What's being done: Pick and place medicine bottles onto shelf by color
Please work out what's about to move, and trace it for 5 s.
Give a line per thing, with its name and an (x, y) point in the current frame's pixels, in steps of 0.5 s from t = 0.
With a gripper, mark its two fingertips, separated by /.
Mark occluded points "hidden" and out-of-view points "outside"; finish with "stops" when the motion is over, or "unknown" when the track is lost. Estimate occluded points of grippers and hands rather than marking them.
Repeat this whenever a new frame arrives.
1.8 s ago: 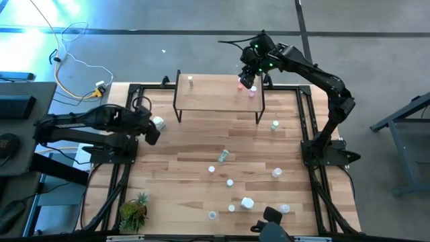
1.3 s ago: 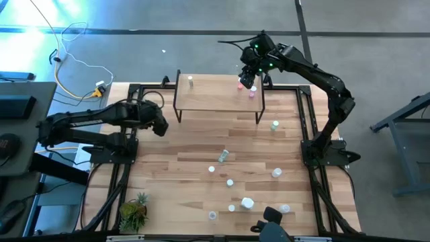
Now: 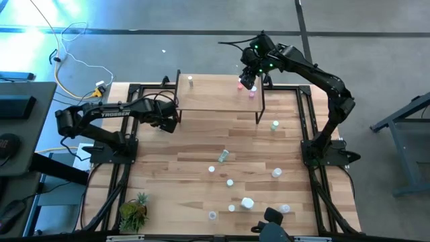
large white square bottle: hidden hidden hidden (163, 76) (182, 87) (187, 94) stops
robot's left gripper: (155, 120)/(162, 123) (155, 121)/(161, 124) (146, 107)/(153, 110) (151, 79)/(157, 83) (178, 80)/(182, 87) (185, 88)/(187, 95) (183, 91)/(185, 98) (183, 91)/(185, 99) (182, 90)/(185, 99) (177, 92)/(182, 102) (178, 110)/(182, 119)
robot's right gripper: (240, 77)/(243, 72) (240, 77)/(243, 72) (240, 77)/(243, 72) (240, 77)/(243, 72) (240, 78)/(243, 72) (240, 78)/(243, 73) (240, 78)/(243, 73) (240, 78)/(243, 73) (241, 78)/(245, 73) (240, 90)/(243, 84) (236, 115)/(239, 109)

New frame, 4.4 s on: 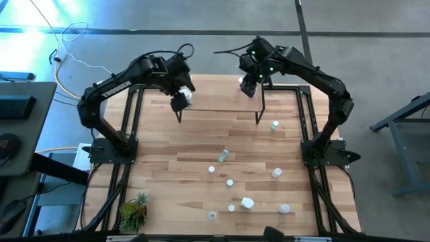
robot's left gripper: (179, 91)/(182, 100) (178, 106)/(182, 116) (177, 126)/(180, 135) (177, 140)/(179, 150) (177, 147)/(178, 158) (177, 150)/(177, 161) (177, 150)/(177, 160) stops
robot's right gripper: (240, 87)/(243, 81) (237, 109)/(239, 103) (232, 137)/(235, 131) (238, 166)/(241, 159) (246, 188)/(250, 180) (250, 204)/(253, 192) (248, 208)/(250, 196) (247, 208)/(250, 196) (248, 207)/(249, 199) (245, 205)/(247, 197) (240, 197)/(242, 189)

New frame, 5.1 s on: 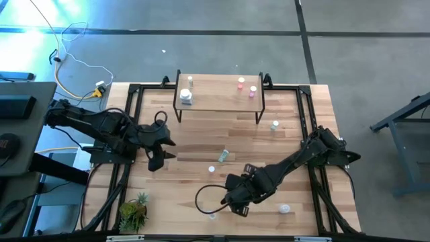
large white square bottle: hidden hidden hidden hidden (229, 87) (232, 87) (234, 92) stops
robot's left gripper: (175, 145)/(176, 156) (173, 131)/(174, 141) (170, 121)/(172, 131) (168, 109)/(172, 118) (164, 101)/(170, 109) stops
robot's right gripper: (238, 194)/(240, 187) (226, 170)/(228, 162) (223, 135)/(225, 127) (227, 103)/(228, 95) (233, 87)/(234, 79) (238, 89)/(238, 82) (237, 96)/(236, 90) (238, 98)/(238, 92) (237, 97)/(236, 89) (237, 95)/(237, 87) (239, 94)/(238, 85)

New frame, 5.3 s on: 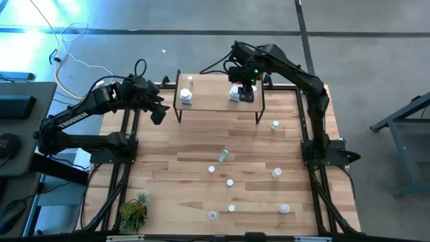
robot's right gripper: (239, 94)/(239, 85) (236, 100)/(239, 92) (236, 113)/(239, 103) (235, 117)/(239, 107) (245, 126)/(249, 117) (265, 136)/(270, 129) (279, 148)/(284, 142) (280, 160)/(286, 156) (277, 168)/(283, 163) (274, 174)/(280, 168) (274, 175)/(277, 172)

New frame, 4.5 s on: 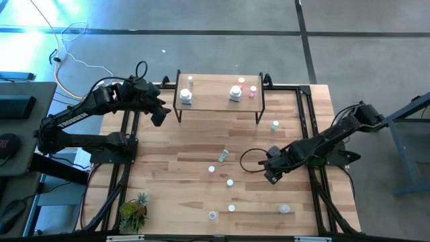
slim white round bottle: hidden hidden hidden (246, 138) (253, 99) (257, 76) (256, 66) (242, 80) (233, 91) (227, 100) (222, 105)
robot's left gripper: (165, 104)/(171, 110) (166, 103)/(170, 111) (166, 103)/(170, 111) (166, 103)/(170, 111) (167, 101)/(172, 109) (173, 86)/(178, 94) (178, 85)/(184, 93) (196, 84)/(200, 92) (211, 92)/(214, 101) (219, 101)/(221, 111) (219, 102)/(221, 111)
robot's right gripper: (274, 174)/(280, 168) (274, 175)/(277, 172) (258, 170)/(262, 167) (247, 138)/(251, 136) (252, 99)/(256, 97) (263, 72)/(267, 70) (258, 66)/(262, 63) (244, 83)/(246, 79) (233, 98)/(233, 94) (228, 107)/(227, 103) (223, 109)/(223, 104)

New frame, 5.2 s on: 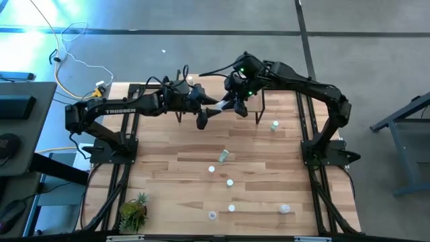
slim white round bottle: (222, 105) (220, 106) (218, 99) (216, 89) (215, 84) (214, 84) (214, 83) (214, 83) (219, 78) (234, 69) hidden
robot's left gripper: (219, 103)/(221, 111) (219, 106)/(220, 111) (218, 102)/(220, 107) (215, 85)/(218, 90) (215, 82)/(218, 87) (214, 81)/(217, 86) (214, 81)/(217, 86) (214, 81)/(217, 87) (210, 78)/(217, 87) (206, 77)/(213, 86) (206, 79)/(212, 88)
robot's right gripper: (222, 108)/(222, 104) (222, 108)/(222, 103) (221, 97)/(222, 88) (221, 78)/(225, 72) (217, 78)/(221, 73) (215, 83)/(220, 77) (214, 83)/(217, 79) (214, 83)/(217, 80) (220, 79)/(223, 76) (238, 67)/(242, 64) (252, 75)/(256, 72)

